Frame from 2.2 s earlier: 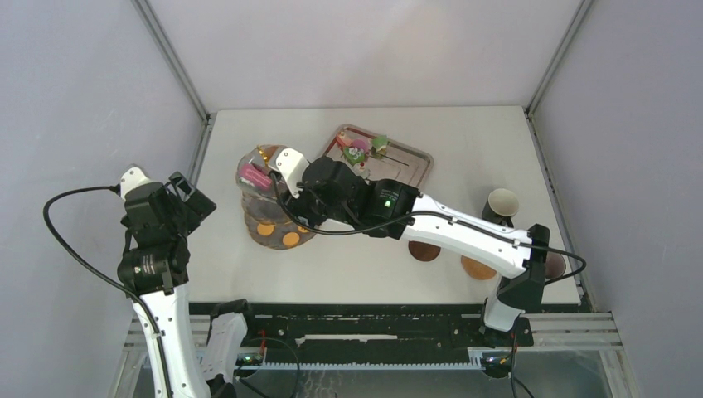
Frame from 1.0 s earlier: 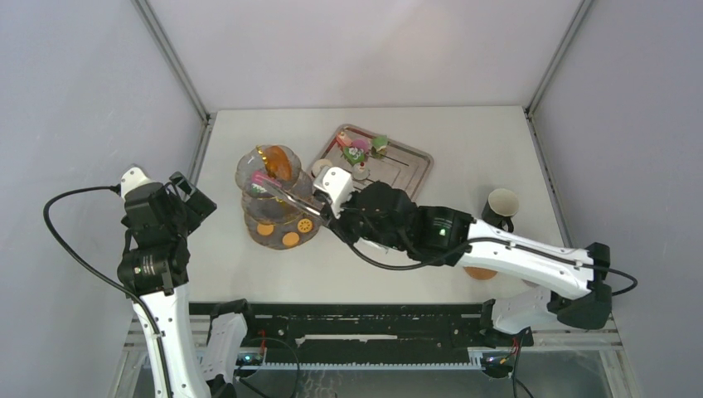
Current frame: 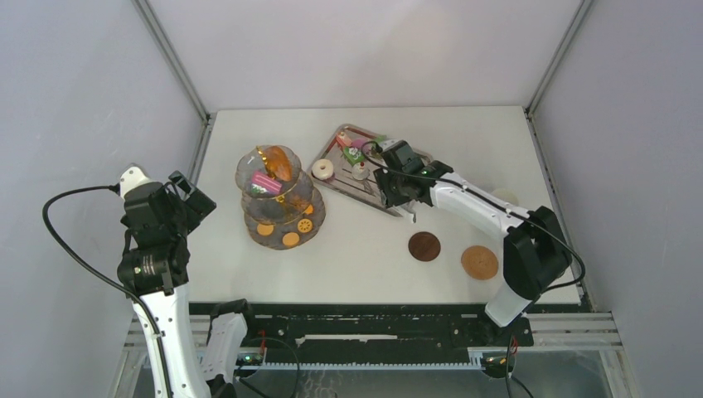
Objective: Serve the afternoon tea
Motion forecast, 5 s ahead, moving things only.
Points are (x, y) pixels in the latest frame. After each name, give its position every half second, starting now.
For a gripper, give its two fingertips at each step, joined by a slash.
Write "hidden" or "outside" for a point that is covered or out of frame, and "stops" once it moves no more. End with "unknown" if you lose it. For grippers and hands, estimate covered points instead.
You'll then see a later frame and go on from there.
metal tongs with white handle: (394, 189) (382, 193) (376, 188) (373, 188) (365, 191) (340, 201) (328, 207) (351, 229) (406, 252) (418, 246) (418, 246)
small white cupcake: (360, 171) (360, 171) hidden hidden (332, 156) (305, 173) hidden hidden hidden hidden hidden
robot's right gripper: (384, 202)/(396, 198) (377, 201)/(390, 195) (370, 192)/(384, 186) (376, 193)/(386, 188) (354, 191)/(364, 183) (329, 202)/(338, 194) (317, 205)/(328, 194) (317, 201)/(327, 191) (347, 214)/(360, 203) (389, 227)/(406, 224) (410, 225)/(423, 227)

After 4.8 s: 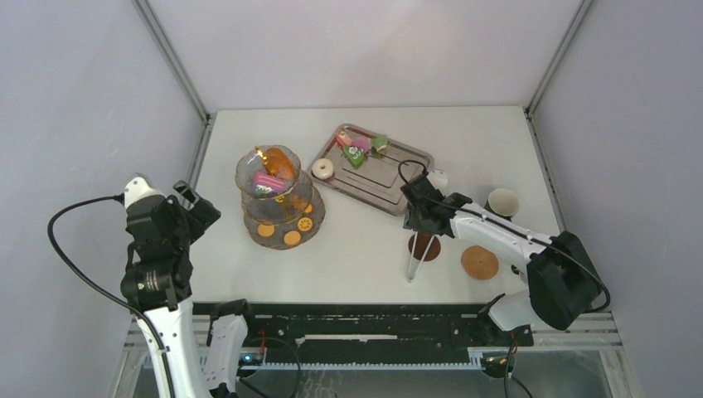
metal tongs with white handle: (418, 246) (418, 246) (415, 244) (381, 255) (365, 260) (364, 256) (365, 255) (366, 241) (364, 209) (368, 195) (360, 188)
robot's right gripper: (410, 223)/(424, 226) (411, 228)/(417, 230) (419, 220)/(419, 220) (367, 247)/(367, 247) (353, 256)/(374, 236) (367, 276)/(389, 257) (358, 270)/(377, 255) (368, 260)/(369, 259) (364, 209)/(364, 209) (367, 197)/(371, 196) (357, 190)/(363, 189)

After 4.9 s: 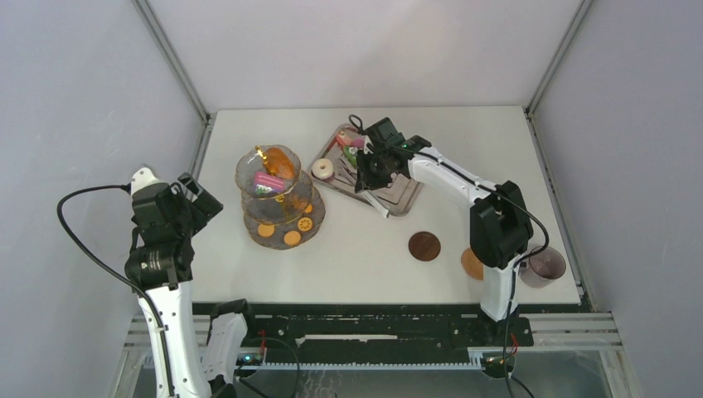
metal tongs with white handle: (361, 188) (352, 185) (345, 181) (353, 183) (368, 176) (362, 189) (348, 208) (330, 221) (313, 225) (303, 224) (300, 224)
white donut: (323, 168) (323, 168) (323, 168) (329, 169) (338, 155) (323, 162) (303, 187) (284, 203) (266, 207) (259, 203) (257, 205)
robot's right gripper: (358, 190)/(364, 189) (350, 180)/(359, 180) (346, 179)/(357, 180) (351, 183)/(354, 183) (368, 177)/(372, 177) (357, 189)/(361, 188) (341, 208)/(345, 207) (326, 225)/(329, 223) (307, 227)/(311, 226) (299, 223)/(303, 222) (291, 225)/(303, 222)

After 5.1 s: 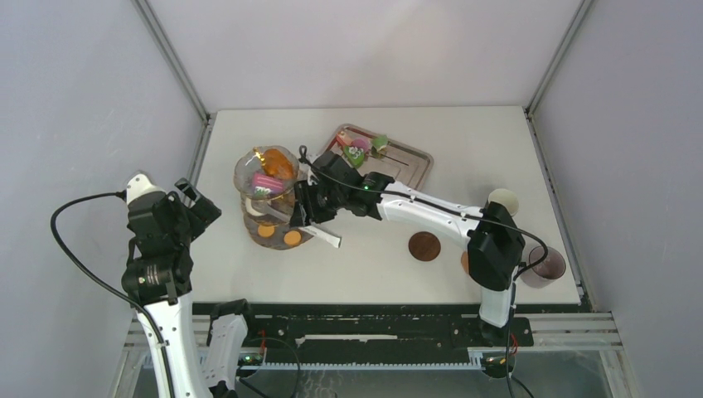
metal tongs with white handle: (300, 224) (304, 221) (327, 218) (351, 214) (375, 204) (375, 191) (370, 182) (365, 182) (367, 186) (367, 196) (364, 206)
green cake wedge: (355, 156) (355, 156) (355, 156) (355, 156) (355, 156) (355, 156) (355, 156) hidden (349, 159) (336, 160) (321, 168)
robot's right gripper: (291, 225)/(303, 222) (299, 223)/(312, 220) (308, 227)/(322, 223) (332, 220)/(335, 219) (377, 201)/(383, 200) (375, 195)/(386, 194) (367, 189)/(379, 187) (359, 184)/(372, 182) (366, 187)/(369, 186) (379, 189)/(383, 188) (360, 211)/(363, 209)

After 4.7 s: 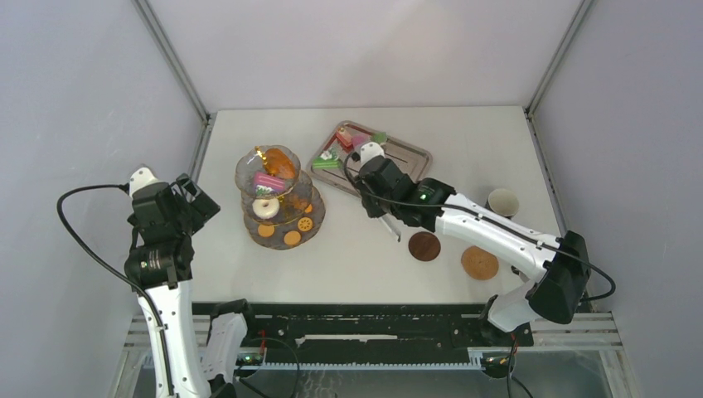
metal tongs with white handle: (367, 202) (360, 209) (354, 216) (355, 212) (403, 186) (459, 159) (456, 151) (454, 145) stops
green cake wedge: (327, 161) (314, 175) (301, 190) (293, 199) (293, 199) (293, 199) (293, 199) (293, 199) hidden hidden hidden
robot's left gripper: (177, 224)/(207, 200) (177, 225)/(207, 201) (177, 226)/(207, 202) (177, 226)/(207, 202) (177, 229)/(207, 204) (173, 231)/(204, 207) (169, 229)/(200, 204) (167, 230)/(200, 204) (170, 189)/(207, 171) (287, 170)/(322, 181) (353, 191)/(385, 208)
robot's right gripper: (368, 201)/(371, 199) (352, 215)/(355, 212) (342, 225)/(350, 217) (345, 217)/(353, 209) (415, 172)/(423, 171) (453, 162)/(461, 164) (454, 139)/(466, 143) (455, 120)/(476, 127) (445, 121)/(471, 127) (452, 173)/(479, 181) (500, 209)/(523, 225)

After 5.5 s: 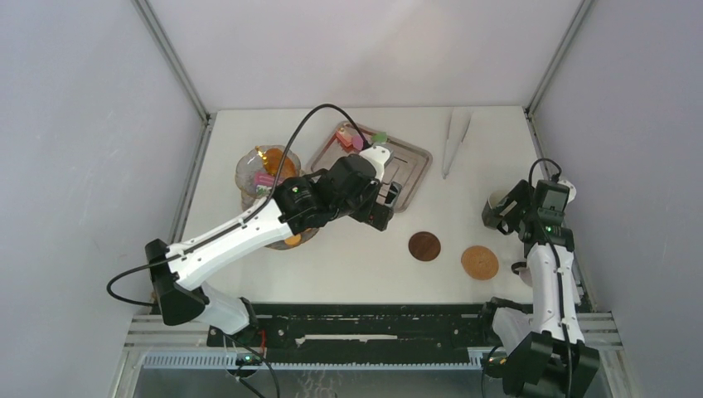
dark brown coaster: (424, 246) (424, 246) (424, 246) (424, 246) (424, 246) (423, 246) (408, 249) (379, 251) stops
light wooden coaster: (479, 263) (479, 263) (479, 263) (479, 263) (479, 263) (479, 263) (479, 263) (479, 263) (479, 263) (478, 262) (466, 256)
robot's left gripper: (359, 197)/(391, 213) (359, 197)/(390, 214) (356, 204)/(386, 221) (355, 207)/(385, 224) (347, 200)/(379, 214) (330, 194)/(364, 204) (324, 194)/(358, 203) (312, 195)/(346, 202) (296, 188)/(332, 192) stops
robot's right gripper: (498, 206)/(520, 224) (479, 208)/(500, 224) (483, 223)/(495, 230) (484, 223)/(493, 228) (470, 211)/(487, 219) (434, 234)/(450, 238) (422, 242)/(432, 243) (383, 244)/(392, 244) (414, 217)/(431, 223) (459, 250)/(476, 263) (451, 249)/(467, 261)

